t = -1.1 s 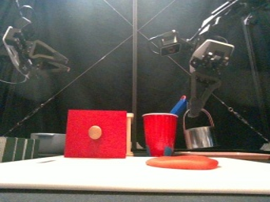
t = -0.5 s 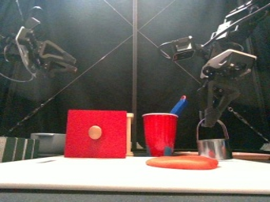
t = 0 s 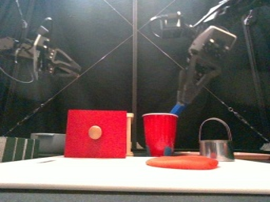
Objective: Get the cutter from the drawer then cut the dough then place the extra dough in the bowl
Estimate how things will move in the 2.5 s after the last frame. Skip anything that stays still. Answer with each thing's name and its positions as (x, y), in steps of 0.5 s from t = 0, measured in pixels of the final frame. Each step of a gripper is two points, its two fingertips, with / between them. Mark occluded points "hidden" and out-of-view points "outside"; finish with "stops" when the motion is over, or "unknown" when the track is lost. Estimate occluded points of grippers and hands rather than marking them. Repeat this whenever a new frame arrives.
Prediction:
left gripper: (81, 69)/(78, 76) (101, 96)/(97, 99) (113, 115)/(108, 117) (115, 119)/(109, 121) stops
right gripper: (183, 105)/(178, 102) (129, 109)/(127, 107) (105, 129)/(104, 126) (91, 143)/(90, 139) (90, 145)/(90, 142) (89, 147)/(89, 144)

